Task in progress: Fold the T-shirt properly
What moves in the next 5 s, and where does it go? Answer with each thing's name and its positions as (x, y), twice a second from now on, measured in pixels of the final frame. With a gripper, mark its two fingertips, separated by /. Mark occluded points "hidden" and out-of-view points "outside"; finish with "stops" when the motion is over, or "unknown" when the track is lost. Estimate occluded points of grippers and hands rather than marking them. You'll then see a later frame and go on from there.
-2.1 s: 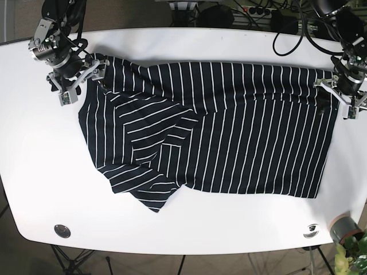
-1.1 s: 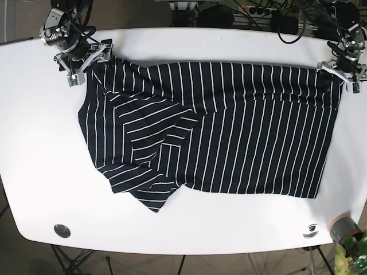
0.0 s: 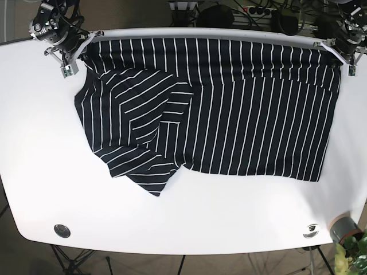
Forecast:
robot's left gripper: (335, 67)/(332, 67) (345, 61)/(329, 58) (353, 81)/(335, 79) (350, 100)/(333, 98) (338, 140)/(322, 138) (324, 156)/(309, 153) (320, 158)/(305, 155) (312, 150)/(298, 148) (337, 159)/(315, 164) (330, 155)/(308, 162) (318, 161)/(300, 164)
robot's right gripper: (87, 57)/(85, 57) (83, 58)/(70, 60) (91, 71)/(62, 76) (82, 102)/(52, 107) (94, 136)/(65, 141) (108, 166)/(82, 171) (110, 170)/(86, 169) (125, 160)/(103, 161) (126, 152)/(116, 153) (117, 153)/(115, 153) (117, 153)/(116, 153)

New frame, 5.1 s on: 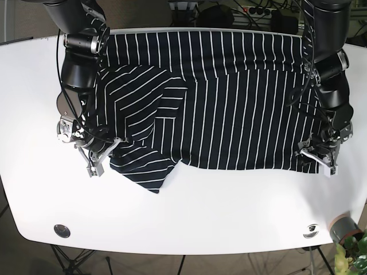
navy T-shirt with white stripes: (204, 103) (202, 105) (199, 104) (197, 98) (197, 88) (197, 80) stops
robot's left gripper: (315, 160)/(301, 163) (302, 162)/(302, 162) (307, 162)/(307, 162) (317, 147)/(316, 147) (322, 128)/(322, 128) (321, 101)/(321, 101) (325, 87)/(314, 84) (356, 100)/(341, 101) (333, 102)/(319, 100) (319, 100)/(304, 99) (320, 93)/(305, 93)
robot's right gripper: (117, 153)/(115, 153) (113, 161)/(111, 161) (91, 163)/(89, 163) (81, 149)/(80, 150) (75, 124)/(73, 124) (78, 94)/(76, 94) (79, 83)/(73, 83) (90, 100)/(64, 100) (94, 117)/(68, 117) (116, 136)/(91, 136) (118, 133)/(95, 132)

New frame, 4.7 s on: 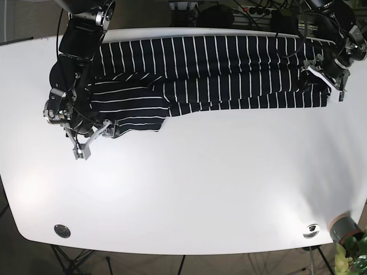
navy T-shirt with white stripes: (198, 78) (198, 78) (199, 78) (199, 77) (198, 76) (195, 75) (192, 74) (192, 74) (190, 74) (191, 97) (191, 110)
robot's left gripper: (318, 92)/(303, 91) (320, 93)/(305, 93) (320, 94)/(305, 94) (322, 94)/(307, 94) (326, 97)/(311, 96) (325, 102)/(309, 101) (335, 122)/(318, 119) (307, 116)/(289, 109) (306, 90)/(289, 85) (309, 115)/(293, 112) (310, 125)/(294, 123)
robot's right gripper: (116, 134)/(92, 133) (117, 133)/(105, 132) (106, 139)/(104, 139) (109, 110)/(107, 110) (87, 91)/(85, 90) (87, 84)/(85, 84) (106, 95)/(78, 96) (122, 88)/(96, 91) (115, 76)/(96, 77) (117, 99)/(99, 100) (111, 124)/(94, 124)

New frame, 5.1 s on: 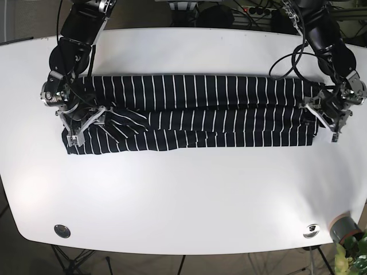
navy T-shirt with white stripes: (191, 112) (191, 112) (191, 112) (191, 112) (184, 113) (170, 114) (159, 114) stops
robot's left gripper: (317, 126)/(301, 124) (333, 122)/(312, 122) (319, 117)/(300, 118) (309, 117)/(304, 117) (301, 125)/(298, 124) (230, 126)/(228, 124) (208, 121)/(206, 119) (207, 135)/(190, 123) (215, 149)/(196, 137) (223, 129)/(220, 127) (182, 121)/(180, 119)
robot's right gripper: (108, 125)/(90, 125) (110, 127)/(92, 127) (110, 126)/(92, 126) (110, 126)/(92, 126) (110, 126)/(92, 126) (110, 126)/(92, 126) (110, 126)/(92, 126) (110, 126)/(92, 126) (110, 126)/(92, 126) (117, 132)/(101, 131) (99, 136)/(84, 134)

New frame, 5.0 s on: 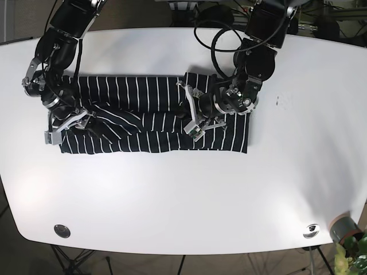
navy T-shirt with white stripes: (156, 114) (156, 114) (156, 114) (156, 114) (157, 114) (159, 114) (163, 115) (170, 116) (181, 115) stops
robot's left gripper: (182, 121)/(180, 119) (194, 140)/(191, 138) (233, 132)/(228, 129) (243, 122)/(239, 120) (244, 121)/(240, 119) (244, 120)/(240, 118) (241, 122)/(237, 120) (225, 121)/(221, 119) (220, 117)/(216, 116) (220, 117)/(216, 115) (224, 120)/(220, 117)
robot's right gripper: (99, 136)/(84, 134) (78, 135)/(65, 131) (70, 131)/(56, 119) (65, 125)/(54, 110) (95, 125)/(81, 114) (89, 118)/(84, 114) (84, 123)/(82, 122) (137, 128)/(135, 129) (184, 122)/(182, 123) (192, 135)/(174, 135) (189, 130)/(168, 133)

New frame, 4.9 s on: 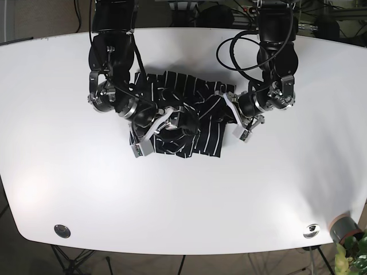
robot's left gripper: (221, 118)/(217, 116) (255, 133)/(250, 131) (285, 133)/(281, 131) (287, 131)/(282, 130) (282, 127)/(278, 126) (284, 125)/(279, 123) (279, 131)/(275, 129) (251, 141)/(247, 138) (254, 145)/(250, 142) (233, 138)/(229, 134) (203, 111)/(200, 107)
robot's right gripper: (194, 132)/(174, 135) (182, 118)/(162, 120) (239, 97)/(220, 106) (201, 108)/(182, 115) (198, 106)/(181, 111) (223, 137)/(206, 139) (219, 154)/(203, 154) (196, 113)/(180, 116) (201, 88)/(187, 92) (153, 127)/(142, 128) (137, 149)/(132, 148)

